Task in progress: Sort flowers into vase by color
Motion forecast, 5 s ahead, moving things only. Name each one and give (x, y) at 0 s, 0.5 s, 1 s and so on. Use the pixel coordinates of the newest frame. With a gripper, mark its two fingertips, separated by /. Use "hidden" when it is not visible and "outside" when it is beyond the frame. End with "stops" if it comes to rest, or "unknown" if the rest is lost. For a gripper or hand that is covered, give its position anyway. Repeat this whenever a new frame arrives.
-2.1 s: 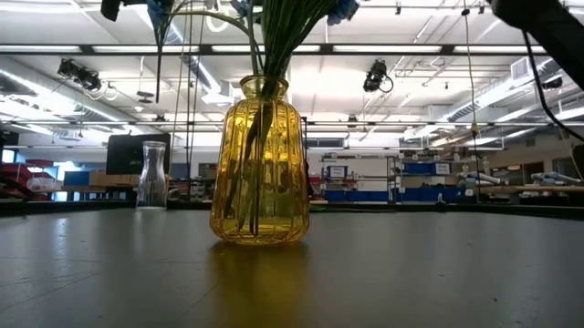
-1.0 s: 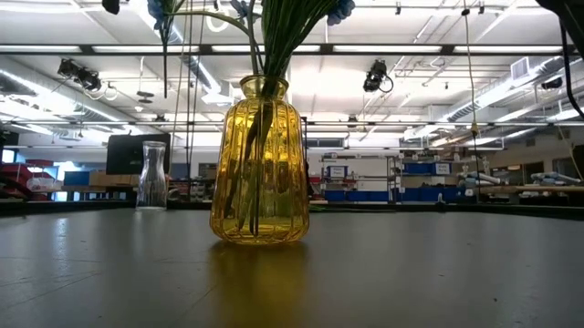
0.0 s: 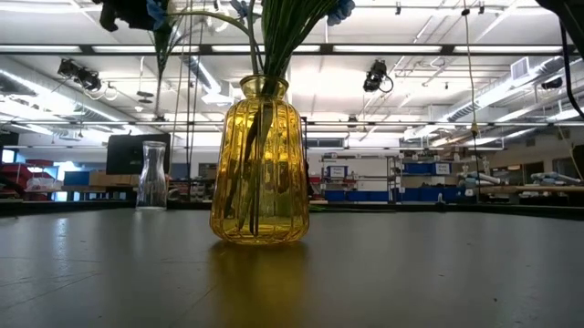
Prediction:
white flower bunch: (164, 44) (162, 62) (158, 84) (154, 105) (154, 120) (157, 125) (162, 124) stops
robot's left gripper: (170, 31)/(171, 31) (165, 51)/(166, 51) (160, 67)/(161, 67) (155, 81)/(160, 79) (146, 97)/(162, 91) (136, 76)/(158, 70) (126, 18)/(146, 12) (136, 16)/(151, 3) (146, 29)/(162, 16) (146, 30)/(163, 13) (138, 33)/(153, 15)
robot's right gripper: outside outside outside outside outside outside outside outside outside (282, 5)/(288, 19) (329, 131)/(333, 140)

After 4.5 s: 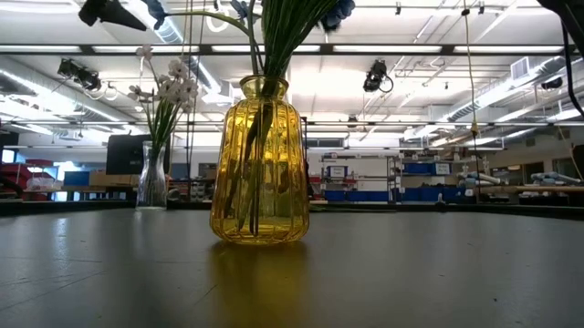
robot's left gripper: (146, 30)/(163, 13) (138, 33)/(153, 15) stops
robot's right gripper: (282, 5)/(288, 19) (329, 131)/(333, 140) (359, 186)/(360, 184) (349, 204)/(350, 203) (355, 208)/(355, 208) (357, 210)/(356, 210) (354, 180)/(354, 180) (359, 125)/(359, 125) (371, 194)/(373, 194) (375, 211)/(376, 211) (371, 200)/(371, 200)

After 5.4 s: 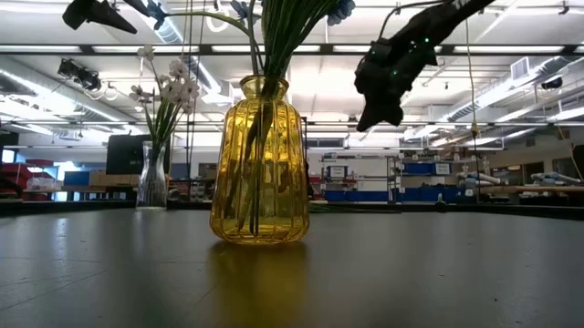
white flower bunch: (326, 207) (326, 207) (319, 185) (311, 163) (303, 121) (292, 20) hidden hidden hidden hidden hidden
robot's left gripper: (137, 34)/(151, 18) (138, 33)/(152, 17) (138, 33)/(152, 17) (138, 34)/(152, 17) (139, 32)/(153, 16) (161, 8)/outside outside outside outside outside outside
robot's right gripper: (359, 128)/(359, 128) (354, 195)/(356, 197) (343, 208)/(346, 208) (344, 209)/(344, 209) (342, 129)/(342, 129) (302, 13)/(302, 13) outside outside outside outside outside

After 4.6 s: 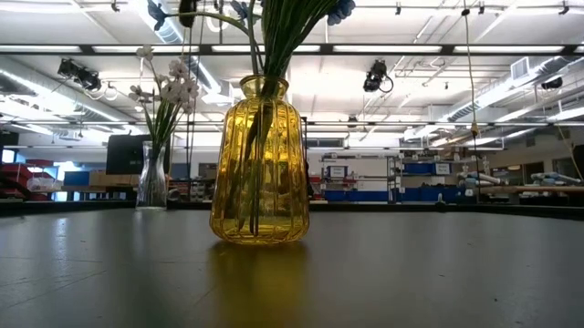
white flower bunch: hidden hidden hidden (146, 14) (129, 16) (122, 20) (120, 50) (129, 80) (138, 98) (143, 109) (141, 111)
robot's left gripper: outside outside outside (158, 22)/(159, 22) (142, 26)/(142, 26) (134, 33)/(134, 33) (136, 71)/(136, 71) (140, 94)/(141, 94) (148, 105)/(155, 102) (143, 100)/(159, 94) (135, 74)/(155, 67)

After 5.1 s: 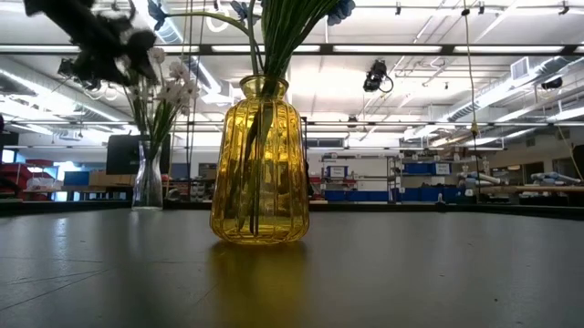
robot's left gripper: (136, 86)/(157, 79) (134, 84)/(158, 74) (122, 51)/(146, 41) outside outside outside outside (223, 11)/outside (209, 51)/(217, 28) (208, 74)/(219, 46) (212, 73)/(215, 48)
robot's right gripper: outside outside outside outside outside outside outside (349, 14)/(352, 17) (419, 58)/(425, 61) outside outside

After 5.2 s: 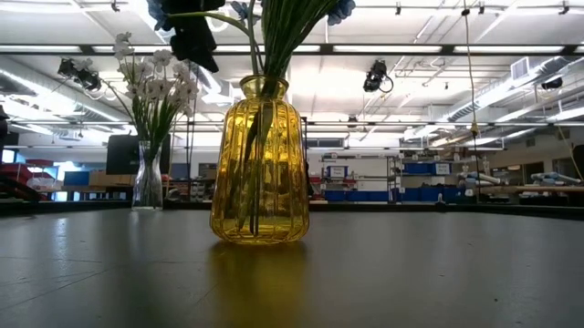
blue flower bunch: hidden hidden hidden hidden hidden hidden hidden hidden (423, 18) (305, 23) (267, 20)
robot's left gripper: (215, 71)/(214, 49) (217, 72)/(219, 49) (214, 74)/(222, 48) (213, 75)/(223, 48) (211, 76)/(222, 49) (205, 79)/(215, 53) (205, 79)/(214, 53) (207, 78)/(212, 54) (224, 64)/(224, 41) outside outside

